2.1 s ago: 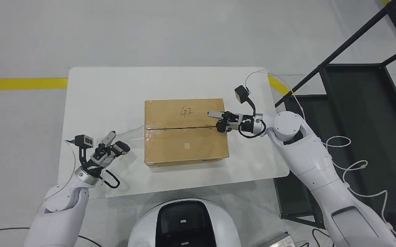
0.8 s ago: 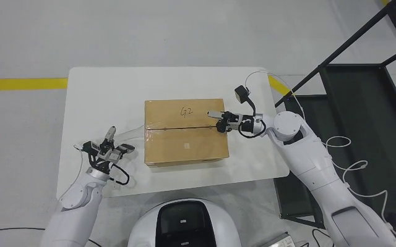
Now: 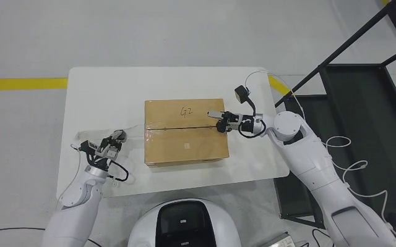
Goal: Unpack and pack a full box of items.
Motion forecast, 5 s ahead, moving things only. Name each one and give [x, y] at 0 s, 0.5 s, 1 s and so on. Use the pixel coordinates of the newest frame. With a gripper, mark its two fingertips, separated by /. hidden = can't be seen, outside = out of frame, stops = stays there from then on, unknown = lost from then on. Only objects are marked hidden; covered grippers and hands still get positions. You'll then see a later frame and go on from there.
clear packing tape strip: [113, 134] [119, 128] [127, 127] [136, 126] [144, 124] [150, 124] [155, 124] [160, 127] [163, 129] [170, 126] [180, 125]
robot's left gripper: [121, 129]/[121, 129] [123, 123]/[123, 122] [149, 117]/[149, 117] [156, 120]/[156, 120] [163, 122]/[163, 122] [163, 122]/[171, 121] [160, 127]/[184, 126] [178, 130]/[192, 127] [169, 128]/[175, 124] [180, 128]/[190, 122] [193, 127]/[208, 122]
robot's right gripper: [208, 112]/[216, 125] [208, 112]/[216, 125] [208, 112]/[216, 125] [208, 112]/[216, 125] [208, 112]/[216, 125] [208, 112]/[216, 125] [208, 112]/[216, 125] [208, 112]/[216, 125] [218, 108]/[223, 121] [252, 107]/[247, 121] [261, 109]/[253, 123]

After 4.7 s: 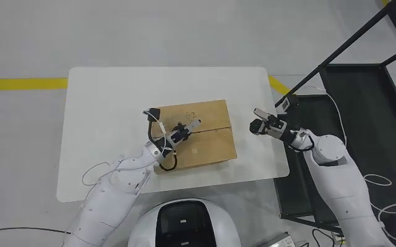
clear packing tape strip: [174, 125] [185, 125] [187, 127] [188, 128] stops
robot's left gripper: [187, 126]/[199, 122] [197, 129]/[212, 124] [198, 132]/[207, 130] [165, 136]/[158, 135] [101, 132]/[76, 130] [81, 139]/[49, 138] [77, 141]/[44, 141] stops
robot's right gripper: [256, 109]/[249, 123] [267, 109]/[258, 124] [266, 107]/[257, 122] [242, 105]/[240, 119] [198, 111]/[209, 120] [167, 126]/[184, 131] [145, 130]/[164, 135] [136, 130]/[157, 135] [144, 130]/[167, 133] [159, 124]/[180, 131] [175, 116]/[194, 126]

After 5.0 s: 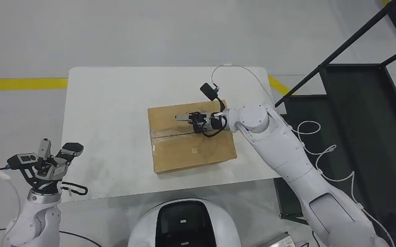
robot's left gripper: [77, 141]/[44, 141] [77, 141]/[44, 141] [77, 141]/[44, 141] [77, 141]/[44, 141] [77, 141]/[44, 141] [77, 141]/[44, 141] [80, 139]/[49, 138] [91, 138]/[80, 130] [81, 146]/[71, 139] stops
robot's right gripper: [175, 116]/[194, 126] [189, 117]/[207, 128] [206, 105]/[220, 123] [223, 104]/[235, 122] [251, 94]/[248, 110] [290, 98]/[269, 106] [298, 111]/[275, 116] stops

